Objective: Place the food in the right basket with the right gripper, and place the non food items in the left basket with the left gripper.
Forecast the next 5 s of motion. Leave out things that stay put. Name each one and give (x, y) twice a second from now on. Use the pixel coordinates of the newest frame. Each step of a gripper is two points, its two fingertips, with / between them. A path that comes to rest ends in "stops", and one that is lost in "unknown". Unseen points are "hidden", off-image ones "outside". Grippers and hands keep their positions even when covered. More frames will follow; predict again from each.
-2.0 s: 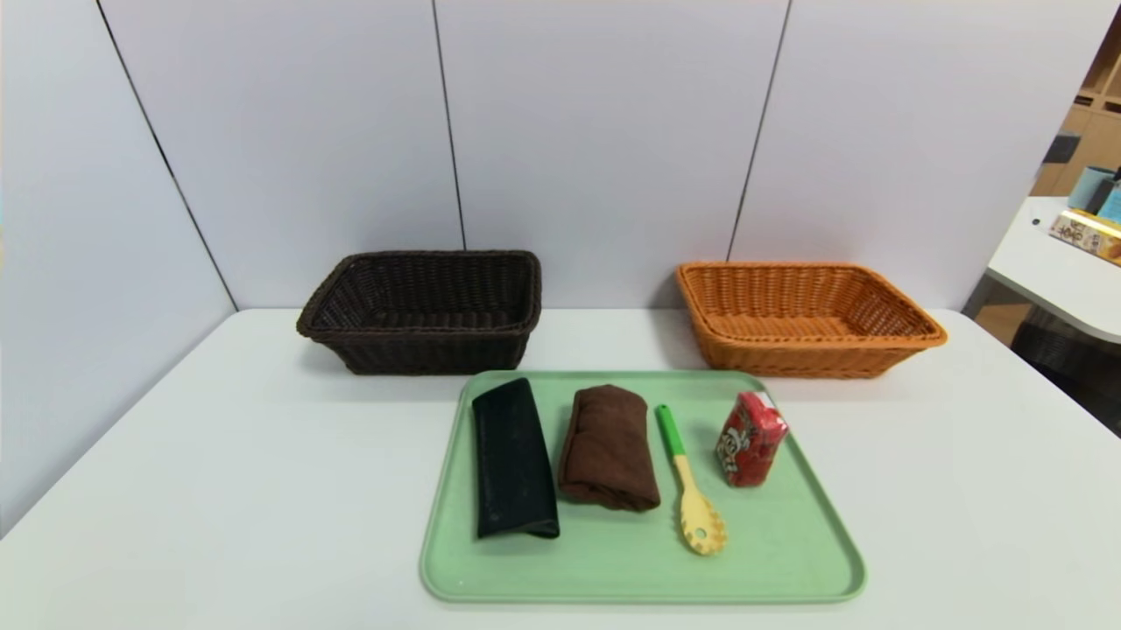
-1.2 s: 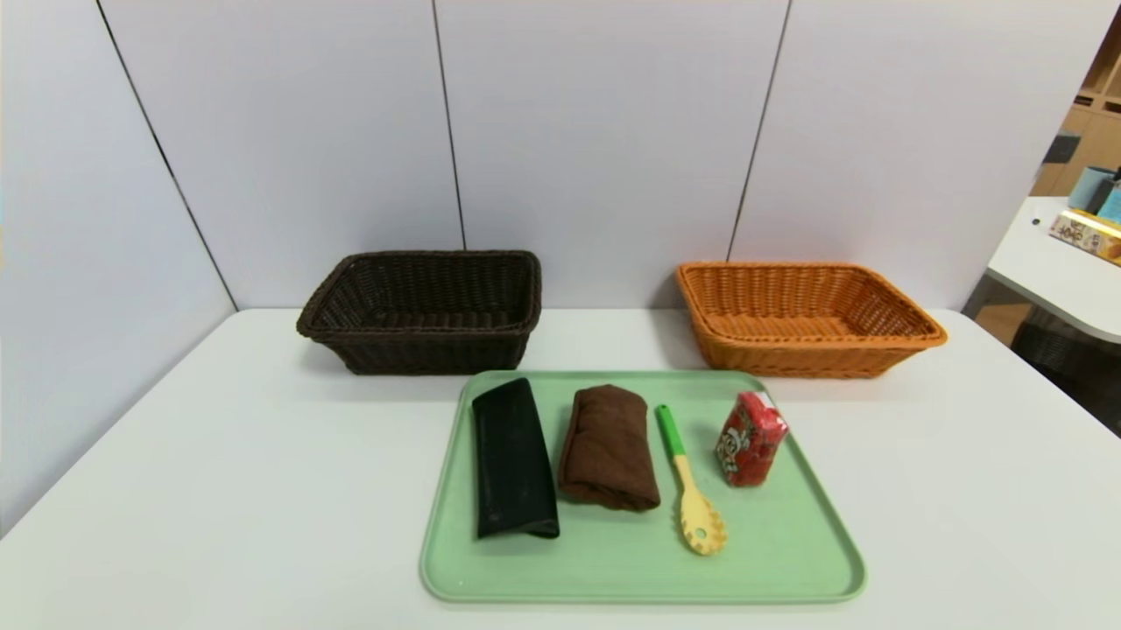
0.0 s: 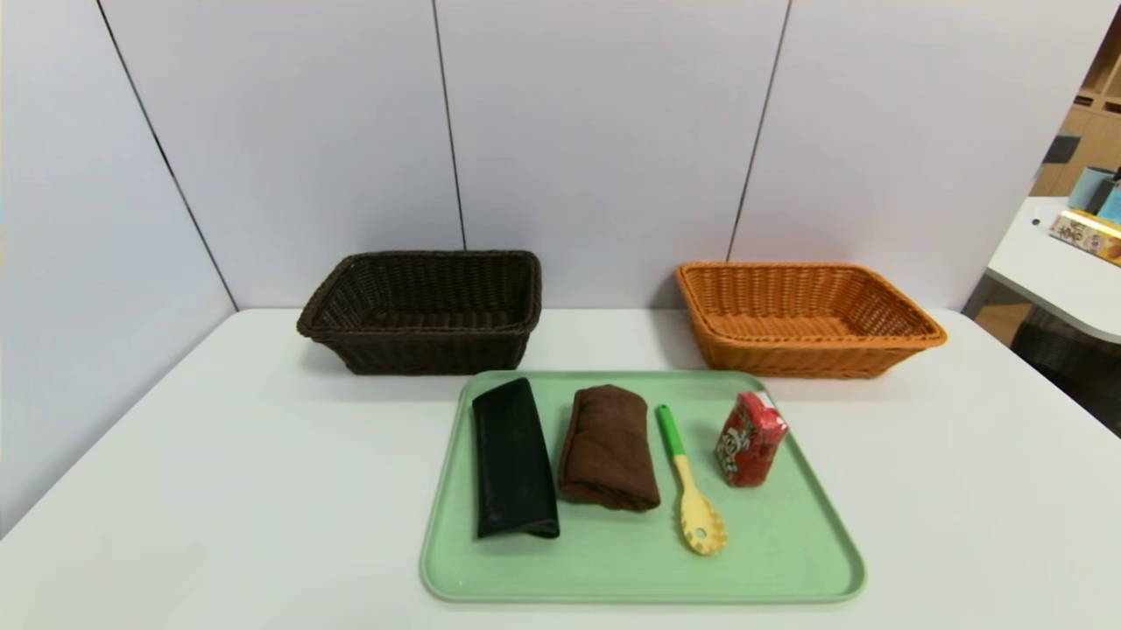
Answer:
robot's left gripper: outside outside/(107, 589) (98, 424)/(199, 447) (241, 414)/(323, 451) (340, 387)/(422, 412) (403, 388)/(489, 407) (444, 402)/(539, 403) (455, 415)/(546, 417) (470, 421)/(555, 424) (468, 432)/(551, 437) (468, 434)/(550, 441)
robot's right gripper: outside outside (1107, 495)/outside (977, 471)/(1061, 422) (913, 445)/(997, 408) (906, 445)/(992, 413) (899, 450)/(985, 418) (896, 460)/(982, 428) stops

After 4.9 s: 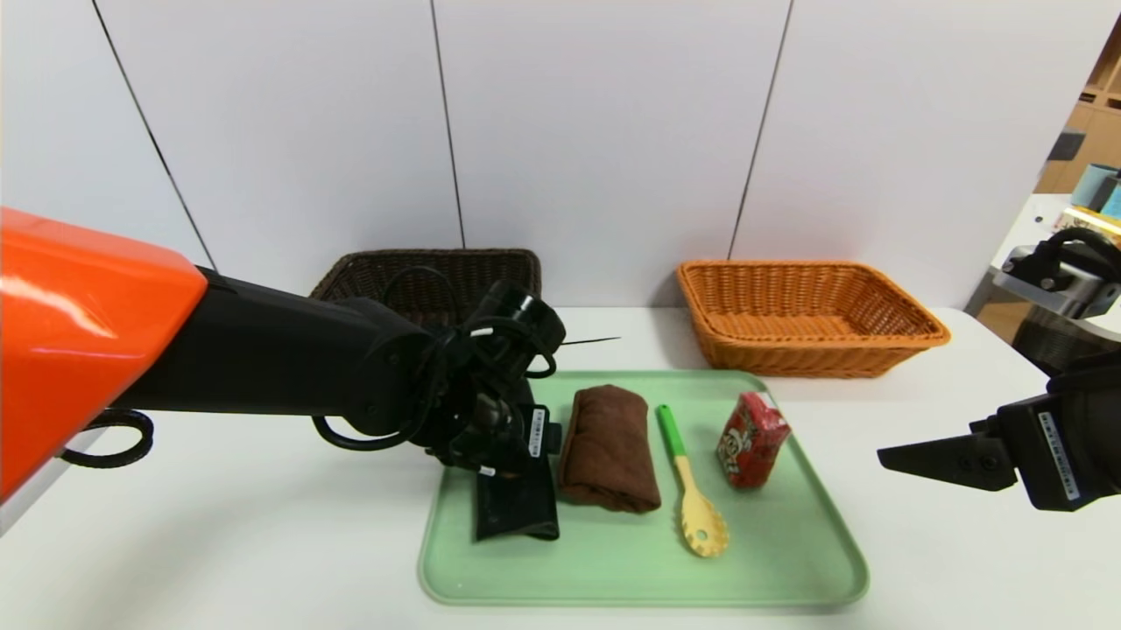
black glasses case: (515, 459) (503, 460) (503, 452) (463, 385) (424, 319) (394, 262) (401, 247) (400, 265) (403, 288) (415, 314) (417, 317)
robot's left gripper: (468, 433)/(551, 440) (488, 438)/(530, 442) (490, 430)/(521, 432) (479, 410)/(509, 412) (433, 337)/(463, 345) (394, 231)/(419, 244) (404, 224)/(419, 240) (404, 239)/(414, 257) (402, 251)/(418, 280) (389, 208)/(423, 248) (446, 206)/(506, 234)
robot's right gripper: (889, 461)/(974, 430) (892, 461)/(978, 430) (897, 460)/(982, 429) (897, 459)/(983, 428) (897, 461)/(982, 429) (903, 458)/(990, 426) (921, 457)/(1008, 424) (926, 462)/(1011, 428) (922, 465)/(1007, 431) (917, 469)/(1002, 435) (911, 469)/(997, 437)

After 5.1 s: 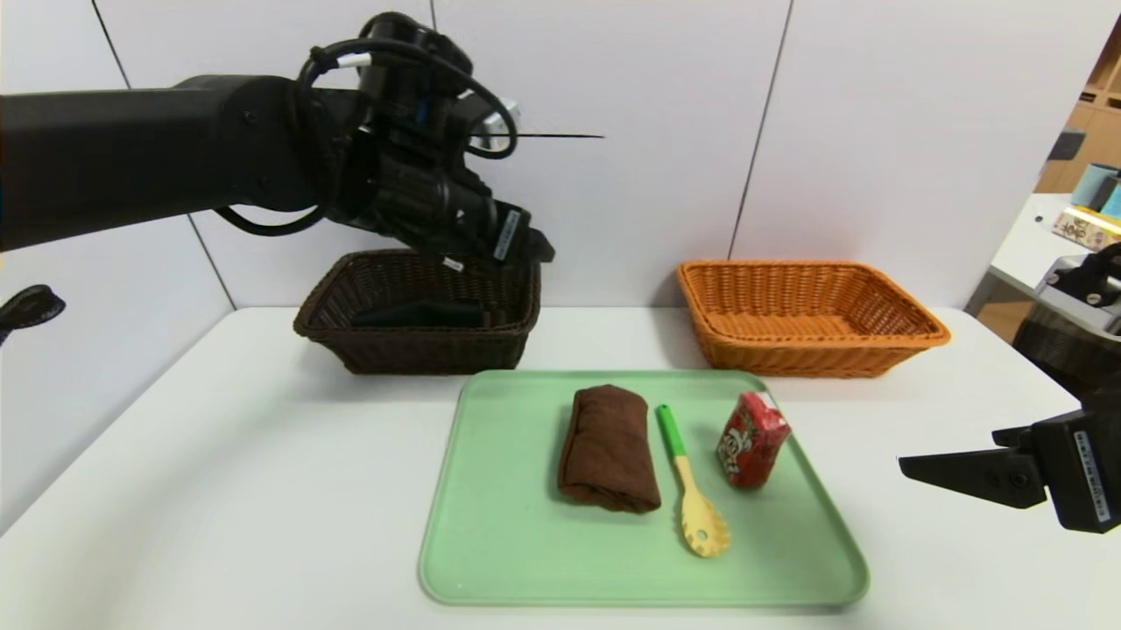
rolled brown towel: (609, 450) (609, 450) (610, 450) (613, 453) (612, 453) (612, 452) (611, 444) (610, 433) (610, 421) (560, 354) (469, 265)
robot's left gripper: (472, 222)/(540, 246) (520, 297)/(613, 310) (540, 380)/(631, 394) (547, 400)/(634, 415) (556, 399)/(646, 416) (561, 418)/(649, 433) (565, 437)/(651, 452) (574, 442)/(642, 454) (595, 431)/(621, 435) (562, 363)/(589, 369) (453, 267)/(476, 281)
robot's right gripper: (910, 468)/(997, 438) (916, 481)/(1005, 453) (915, 476)/(1004, 451) (915, 481)/(1005, 456) (915, 484)/(1005, 460) (917, 484)/(1007, 460) (920, 487)/(1012, 465) (921, 488)/(1012, 465) (921, 488)/(1013, 466) (924, 486)/(1017, 464) (920, 471)/(1011, 451)

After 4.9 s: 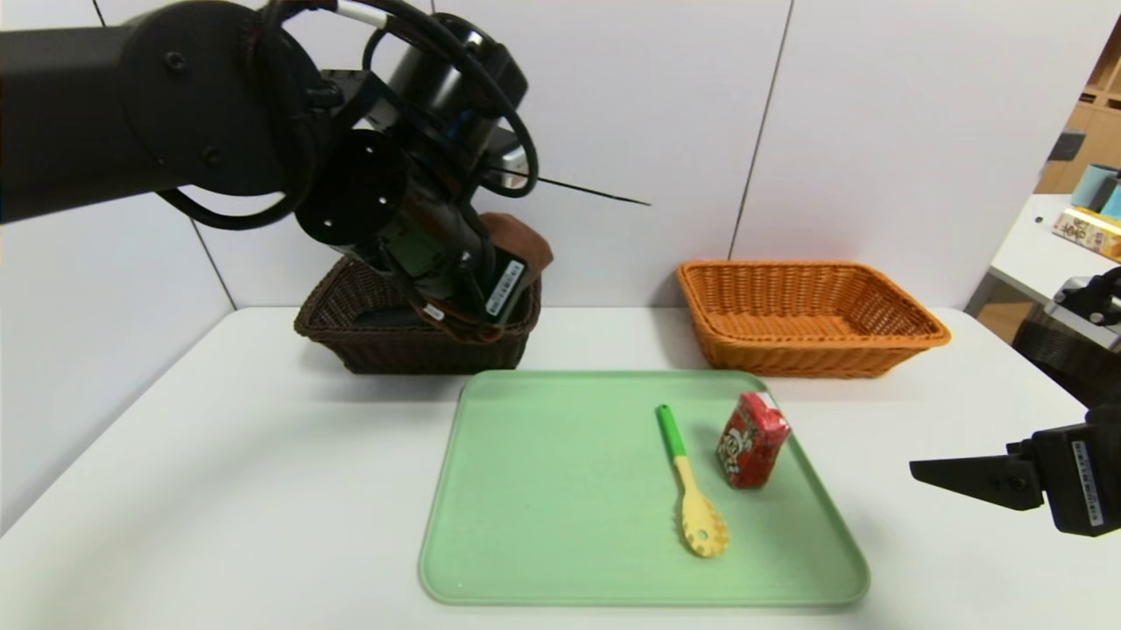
rolled brown towel: (489, 275) (420, 242) (412, 250) (428, 268) (442, 283) (447, 289) (447, 289) (447, 289) hidden (447, 289) (447, 289)
robot's left gripper: (481, 283)/(506, 295) (407, 243)/(421, 260) (404, 250)/(412, 268) (432, 259)/(439, 276) (432, 263)/(446, 296) (413, 238)/(438, 284) (416, 199)/(461, 241) (524, 259)/(605, 292) (572, 358)/(667, 382) (591, 401)/(681, 425) (603, 423)/(693, 441)
robot's right gripper: (922, 476)/(1014, 455) (926, 457)/(1015, 438) (939, 421)/(1006, 396) (947, 435)/(1011, 406) (948, 442)/(1012, 413) (951, 443)/(1015, 413) (957, 445)/(1021, 414) (950, 462)/(1015, 431) (949, 468)/(1014, 436) (955, 472)/(1020, 439) (958, 483)/(1022, 449)

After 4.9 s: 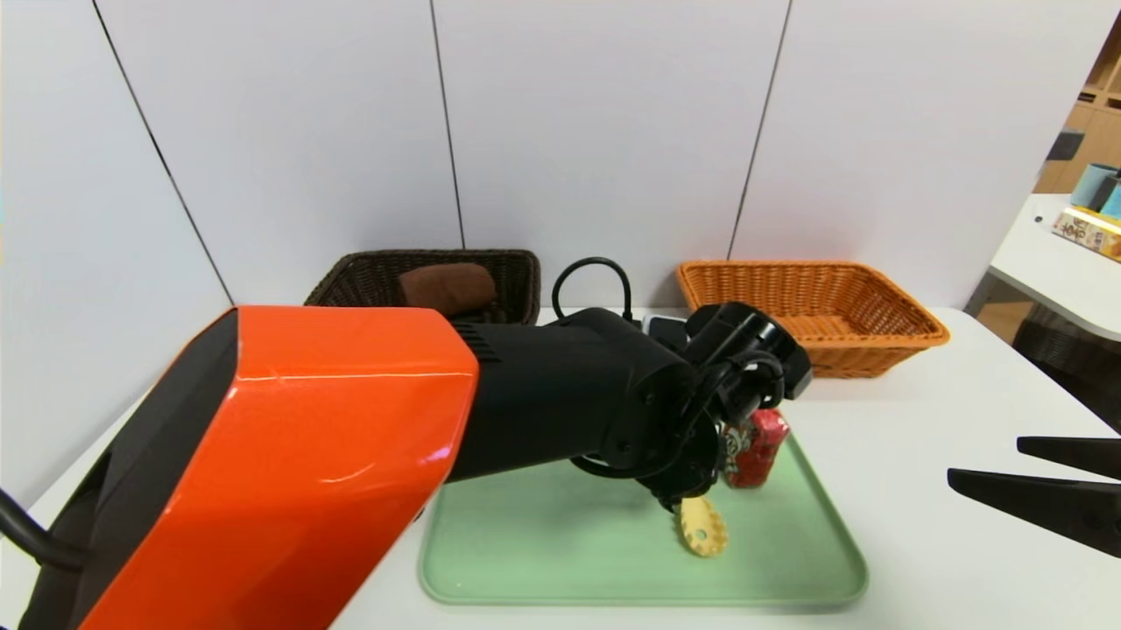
yellow pasta spoon with green handle: (690, 485) (690, 485) (690, 485) (690, 485) (690, 485) (690, 485) (690, 485) (688, 486) (671, 485) (644, 458) (556, 357)
robot's left gripper: (603, 420)/(692, 438) (607, 432)/(694, 451) (611, 432)/(697, 449) (608, 434)/(692, 449) (615, 442)/(702, 454) (619, 443)/(707, 454) (613, 439)/(699, 454) (609, 437)/(689, 453) (635, 443)/(663, 448) (639, 430)/(645, 431) (578, 337)/(585, 339)

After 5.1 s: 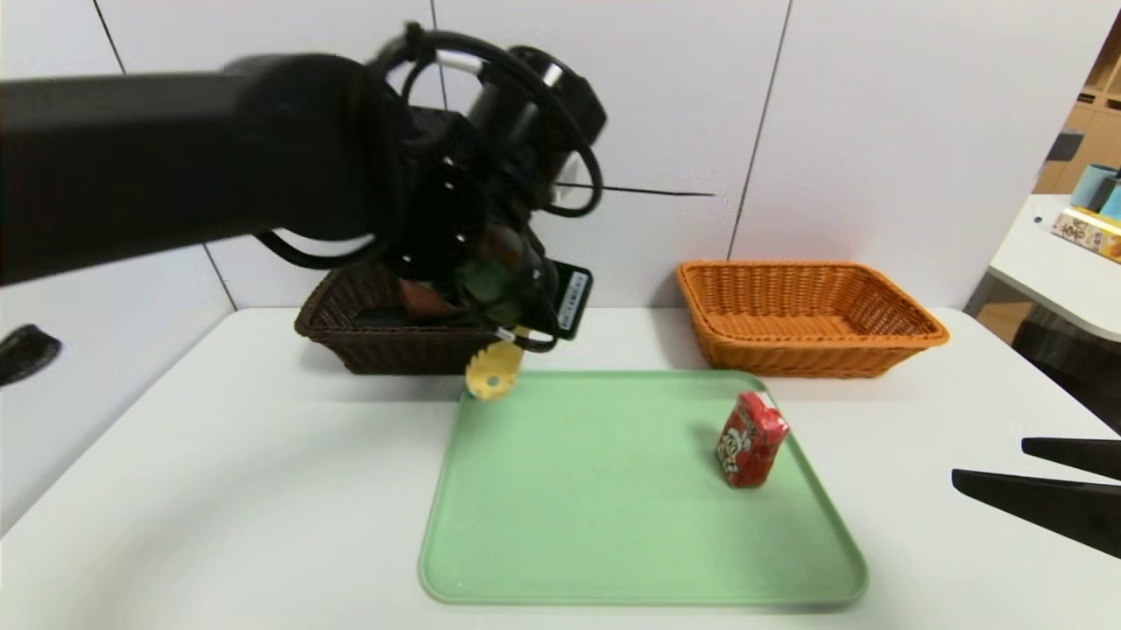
yellow pasta spoon with green handle: (524, 327) (400, 268) (380, 269) (378, 281) (399, 306) hidden hidden hidden hidden hidden hidden
robot's left gripper: (548, 311)/(554, 313) (445, 245)/(450, 248) (399, 252)/(401, 256) (409, 275)/(410, 280) (420, 287)/(422, 297) (416, 261)/(424, 304) (443, 253)/(474, 296) (446, 293)/(520, 312) (432, 359)/(518, 382) (417, 379)/(508, 410) (431, 385)/(522, 419)
robot's right gripper: (963, 483)/(1028, 449) (964, 485)/(1030, 451) (964, 486)/(1032, 454) (965, 491)/(1032, 458) (963, 494)/(1030, 461) (964, 495)/(1031, 461) (960, 490)/(1027, 458) (929, 484)/(998, 455) (889, 499)/(956, 466) (844, 430)/(919, 409) (764, 405)/(850, 394)

